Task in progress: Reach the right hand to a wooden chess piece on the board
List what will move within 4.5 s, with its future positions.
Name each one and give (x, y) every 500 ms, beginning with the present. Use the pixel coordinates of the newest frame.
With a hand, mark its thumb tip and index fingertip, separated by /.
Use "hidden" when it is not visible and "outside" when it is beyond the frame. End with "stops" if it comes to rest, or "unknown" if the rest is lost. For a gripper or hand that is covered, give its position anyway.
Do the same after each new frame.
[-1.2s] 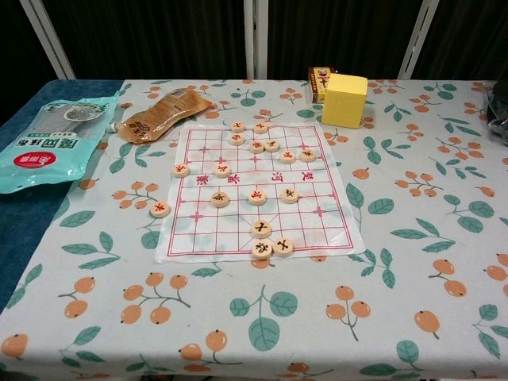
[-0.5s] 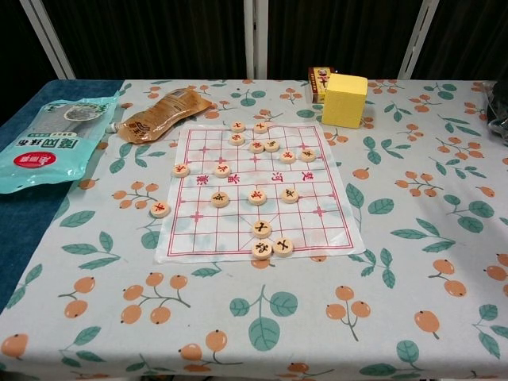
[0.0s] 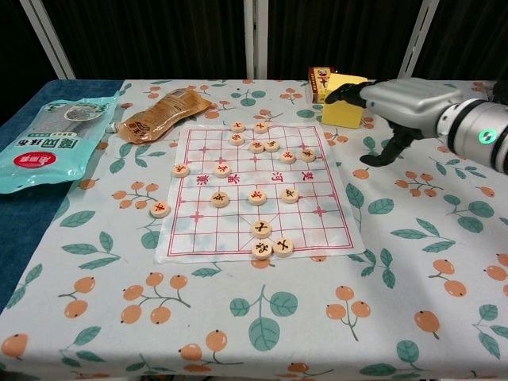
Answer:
wooden chess piece with black character: (308, 156) (308, 156) (308, 156) (310, 156) (310, 155) (308, 153) (300, 149) (291, 151) stops
right robot hand: (361, 159)/(326, 102) (322, 164)/(302, 134) (312, 165)/(294, 142) (311, 165)/(300, 152) (313, 162)/(302, 149) (312, 158)/(302, 146) (305, 155)/(295, 143) (295, 157)/(278, 129) outside outside

